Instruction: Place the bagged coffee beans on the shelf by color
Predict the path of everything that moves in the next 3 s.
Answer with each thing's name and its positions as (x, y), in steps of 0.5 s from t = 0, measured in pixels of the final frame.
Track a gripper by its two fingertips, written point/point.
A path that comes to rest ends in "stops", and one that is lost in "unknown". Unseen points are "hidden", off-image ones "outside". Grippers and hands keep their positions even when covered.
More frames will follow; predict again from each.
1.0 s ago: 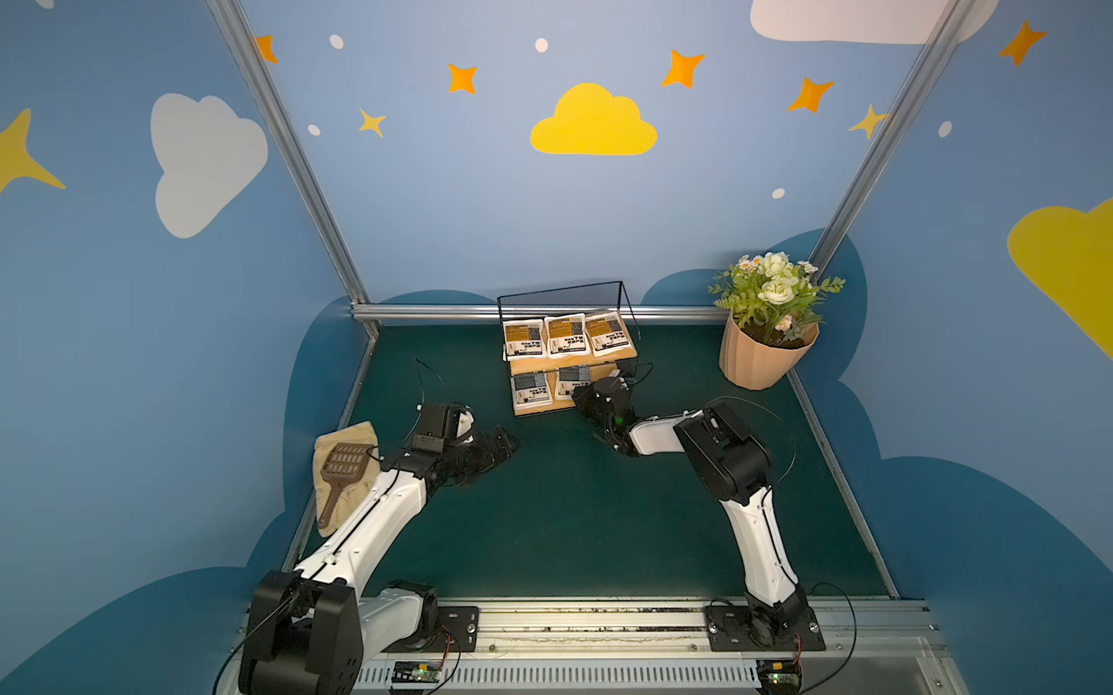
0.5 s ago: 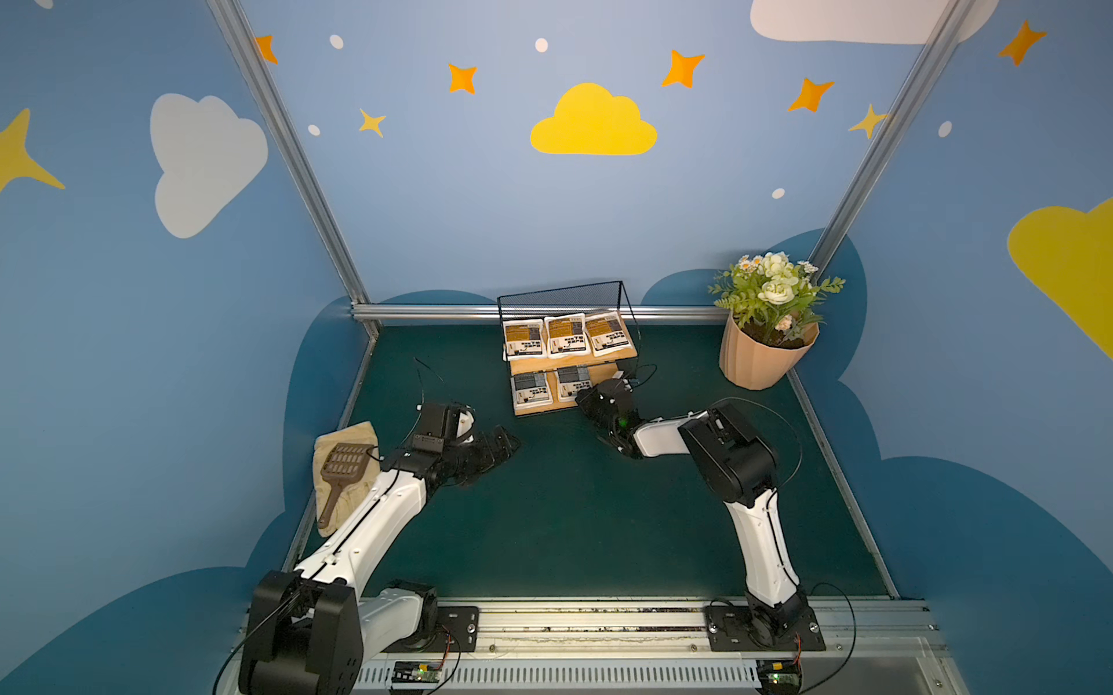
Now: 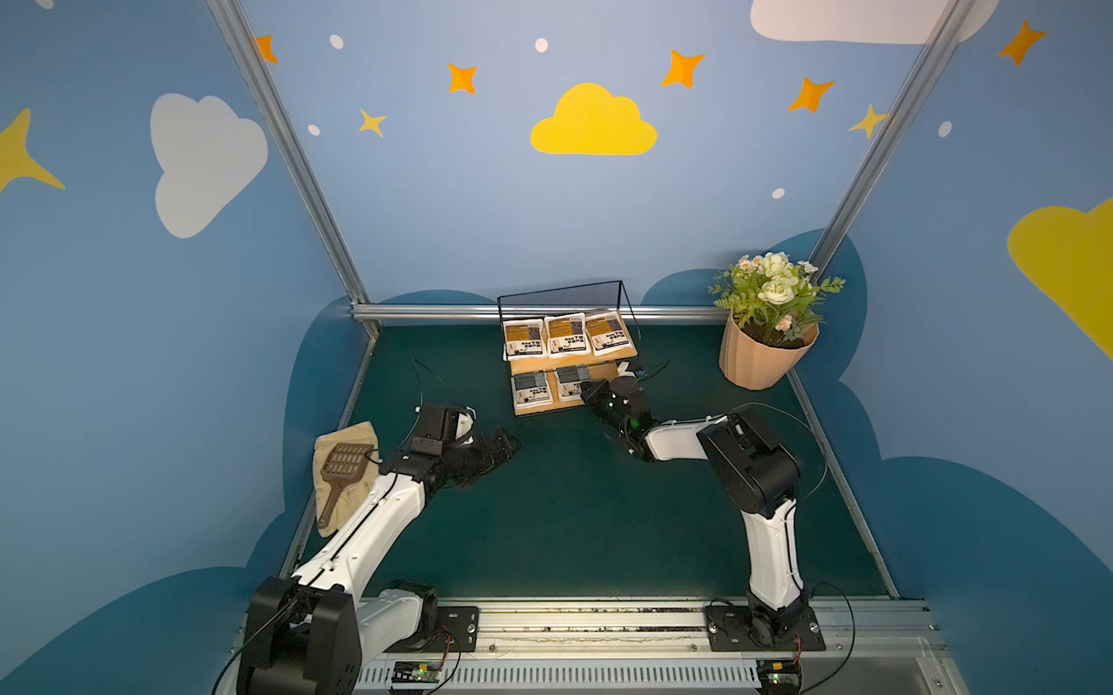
left gripper: (518, 447)/(510, 434) (510, 443)/(501, 429) (487, 443)/(482, 422) (484, 450)/(482, 429) (478, 453)/(478, 433) (474, 450)/(474, 431) (475, 445)/(475, 426)
right gripper: (581, 391)/(590, 382) (605, 433)/(614, 422) (690, 424)/(696, 403) (715, 424)/(725, 403) (725, 432)/(736, 412) (713, 444)/(720, 424) (704, 443)/(710, 422)

